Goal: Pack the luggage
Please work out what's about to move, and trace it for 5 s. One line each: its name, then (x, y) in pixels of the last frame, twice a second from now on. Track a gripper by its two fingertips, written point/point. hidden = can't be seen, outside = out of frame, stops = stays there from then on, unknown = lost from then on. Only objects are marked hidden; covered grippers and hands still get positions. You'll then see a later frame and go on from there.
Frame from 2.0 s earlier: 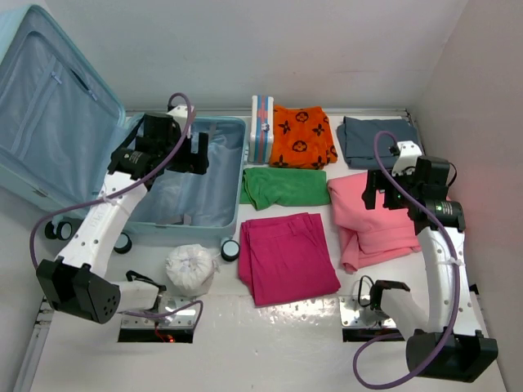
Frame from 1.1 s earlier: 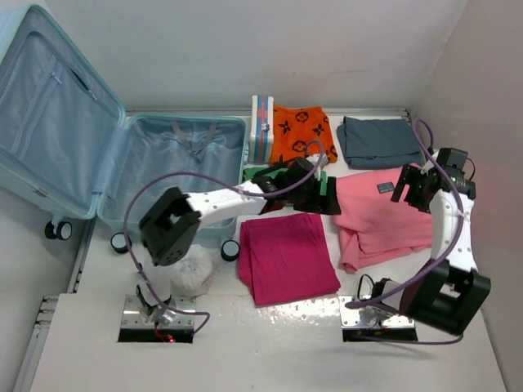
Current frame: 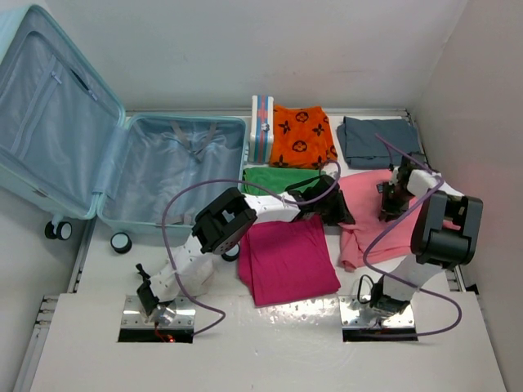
pink folded sweatshirt: (391, 217) (361, 205) (353, 202) (350, 203) (348, 203) (348, 203) (347, 203) (345, 202) (324, 172) (258, 142) (199, 149)
robot's left gripper: (350, 222)/(353, 221) (330, 196)/(330, 196) (306, 202)/(307, 202) (304, 200)/(305, 200) (303, 200)/(304, 200) (302, 200)/(303, 200) (301, 200)/(301, 200) (300, 199)/(301, 199) (295, 171)/(296, 172) (210, 122)/(211, 122) (143, 148)/(144, 148)
robot's right gripper: (381, 219)/(385, 220) (378, 182)/(402, 189) (380, 197)/(399, 211) (383, 195)/(401, 208) (379, 200)/(397, 209) (394, 201)/(416, 208) (379, 204)/(398, 210) (381, 208)/(381, 209) (371, 176)/(372, 176) (290, 134)/(291, 134) (219, 158)/(220, 158)

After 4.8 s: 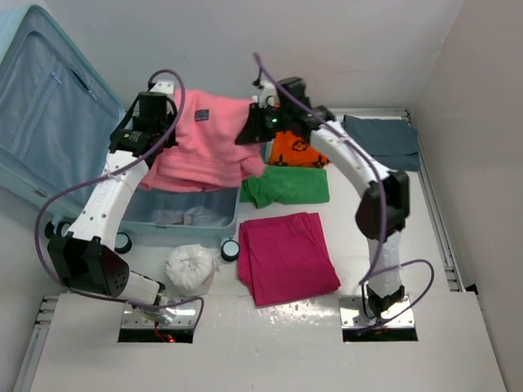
pink folded sweatshirt: (205, 142) (190, 160) (184, 166) stops
robot's left gripper: (162, 134)/(163, 135) (145, 162)/(146, 162) (138, 159)/(145, 159) (130, 133)/(157, 129) (175, 109)/(202, 120) (197, 166)/(215, 187) (194, 160)/(215, 181) (212, 143)/(234, 158) (252, 124)/(278, 127) (248, 129)/(272, 129) (254, 130)/(275, 131)
robot's right gripper: (237, 141)/(239, 141) (217, 170)/(218, 170) (217, 163)/(228, 161) (229, 141)/(250, 137) (282, 148)/(307, 143) (309, 209)/(332, 202) (314, 247)/(339, 248) (309, 222)/(333, 225) (327, 206)/(351, 213) (334, 202)/(358, 211) (338, 201)/(361, 211)

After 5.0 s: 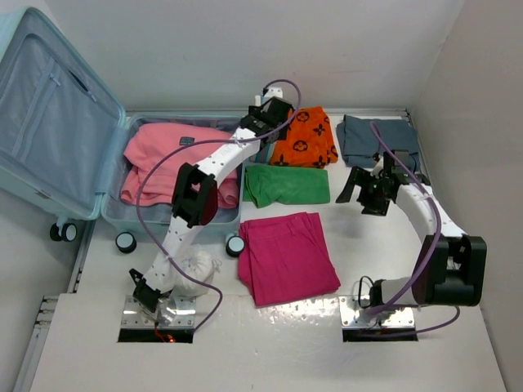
first aid tin box: (263, 130) (263, 132) (235, 118) (183, 127) (204, 144) (218, 147) (221, 146) (221, 146) (196, 143) (181, 140) (204, 139)
robot's left gripper: (254, 130)/(275, 131) (252, 133)/(272, 134) (243, 105)/(264, 103) (160, 130)/(172, 119) (191, 149)/(197, 136) (205, 154)/(211, 140) (210, 155)/(216, 141) (210, 157)/(217, 144) (186, 160)/(201, 145) (170, 166)/(178, 153) (210, 150)/(214, 137)
robot's right gripper: (338, 201)/(361, 211) (338, 199)/(357, 208) (333, 194)/(349, 199) (323, 194)/(339, 198) (319, 194)/(336, 198) (316, 192)/(332, 195) (247, 169)/(266, 151) (222, 174)/(240, 155) (212, 170)/(230, 153) (226, 164)/(246, 149) (244, 156)/(265, 145)

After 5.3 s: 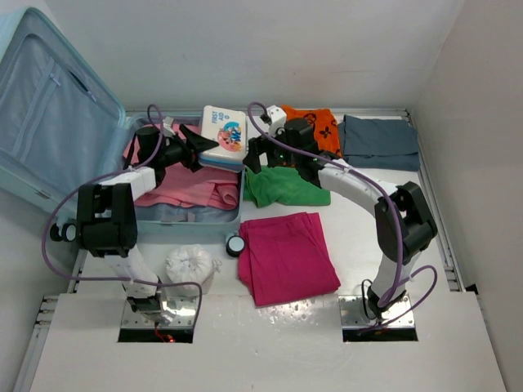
white drawstring bag: (191, 269) (191, 269) (191, 269) (191, 269) (191, 269) (191, 269) (191, 269) (191, 269) (191, 269) (193, 268) (186, 240)
robot's left gripper: (212, 155)/(216, 143) (207, 157)/(210, 146) (211, 165)/(215, 155) (213, 165)/(216, 153) (214, 167)/(218, 150) (177, 162)/(184, 144) (147, 138)/(166, 136) (174, 216)/(180, 235) (190, 236)/(191, 258) (192, 251)/(193, 266) (208, 182)/(209, 185)
robot's right gripper: (245, 159)/(266, 147) (238, 161)/(257, 145) (225, 162)/(242, 144) (202, 172)/(219, 151) (200, 160)/(219, 142) (201, 161)/(220, 142) (212, 158)/(231, 138) (257, 196)/(276, 174) (274, 209)/(293, 188) (280, 206)/(299, 184) (281, 202)/(301, 180)

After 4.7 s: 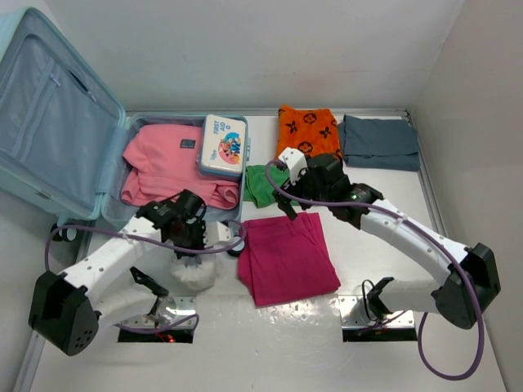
white drawstring bag: (194, 268) (181, 219) (157, 204) (141, 203) stops
magenta folded trousers: (287, 259) (287, 259) (287, 259) (287, 259) (287, 259) (287, 259) (287, 259) (287, 259) (286, 257) (281, 233) (247, 159)
robot's left gripper: (194, 251)/(194, 252) (190, 178)/(192, 181) (133, 203)/(136, 204) (115, 194)/(135, 203) (173, 143)/(189, 169) (254, 218)/(252, 248) (289, 272)/(283, 301) (308, 271)/(312, 298) (306, 272)/(310, 285) (305, 228)/(305, 228) (219, 128)/(219, 128)
robot's right gripper: (280, 203)/(299, 182) (281, 201)/(300, 179) (292, 204)/(312, 184) (301, 207)/(321, 188) (314, 236)/(337, 225) (321, 241)/(346, 238) (330, 224)/(352, 221) (341, 221)/(365, 221) (350, 219)/(373, 219) (352, 216)/(376, 217) (352, 211)/(375, 213)

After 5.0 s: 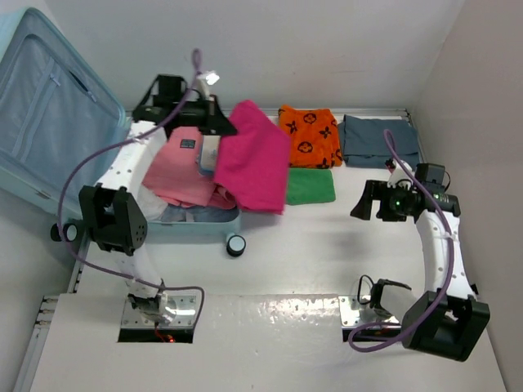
magenta folded trousers: (253, 159) (201, 161) (166, 162) stops
orange patterned towel: (308, 138) (308, 138) (308, 138) (308, 138) (308, 138) (308, 138) (308, 138) (313, 141) (313, 146) (286, 161) (246, 173)
robot's left gripper: (234, 130)/(234, 130) (149, 132)/(149, 132) (140, 144)/(141, 144) (135, 134)/(154, 136) (230, 106)/(246, 128) (281, 158)/(302, 168) (272, 134)/(296, 136) (287, 153)/(306, 153) (301, 149)/(301, 149) (287, 141)/(287, 141) (205, 180)/(205, 180)
robot's right gripper: (352, 212)/(375, 214) (345, 209)/(367, 211) (332, 208)/(354, 207) (333, 203)/(355, 202) (333, 197)/(357, 195) (364, 194)/(387, 204) (361, 196)/(383, 205) (359, 195)/(380, 204) (354, 191)/(373, 199) (342, 189)/(361, 195) (333, 189)/(352, 193)

